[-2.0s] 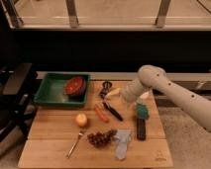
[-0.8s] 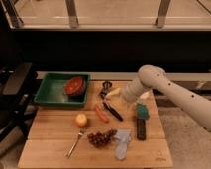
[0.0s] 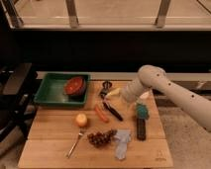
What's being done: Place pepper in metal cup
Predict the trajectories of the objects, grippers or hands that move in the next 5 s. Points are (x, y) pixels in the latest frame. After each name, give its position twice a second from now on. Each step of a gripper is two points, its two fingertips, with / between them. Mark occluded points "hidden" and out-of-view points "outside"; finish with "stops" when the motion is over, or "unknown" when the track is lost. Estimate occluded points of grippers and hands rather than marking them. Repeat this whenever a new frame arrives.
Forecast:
robot's right gripper: (109, 97)/(126, 111) (107, 99)/(125, 111) (96, 104)/(115, 115) (94, 106)/(112, 115) (93, 108)/(111, 116) (93, 110)/(110, 118) (98, 113)/(106, 117) (102, 117)/(103, 117) stops

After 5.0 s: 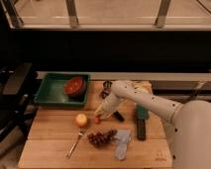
orange-red pepper: (99, 114) (99, 114) (99, 115) (99, 115) (98, 115) (98, 115) (98, 114) (98, 109) (99, 108) (108, 102) (111, 94)
robot's right gripper: (102, 117)/(103, 117) (99, 116)/(105, 119) (94, 113)/(111, 121) (92, 113)/(109, 121) (96, 116)/(107, 121) (100, 117)/(102, 118) (99, 117)/(102, 118) (98, 111)/(100, 112) (99, 110)/(101, 111) (111, 103)/(113, 104) (112, 96)/(114, 97)

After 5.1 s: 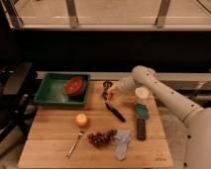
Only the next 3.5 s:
orange-red pepper: (111, 93) (111, 89) (108, 89) (104, 89) (103, 91) (103, 94) (100, 94) (100, 94)
black-handled can opener: (115, 112) (115, 112) (115, 112) (114, 112) (111, 115) stops
robot's right gripper: (112, 94)/(114, 96) (110, 90)/(114, 93) (103, 86)/(114, 95) (98, 84)/(109, 93) (96, 81)/(108, 89) (102, 81)/(113, 89) (108, 82)/(120, 91) (112, 88)/(125, 98)

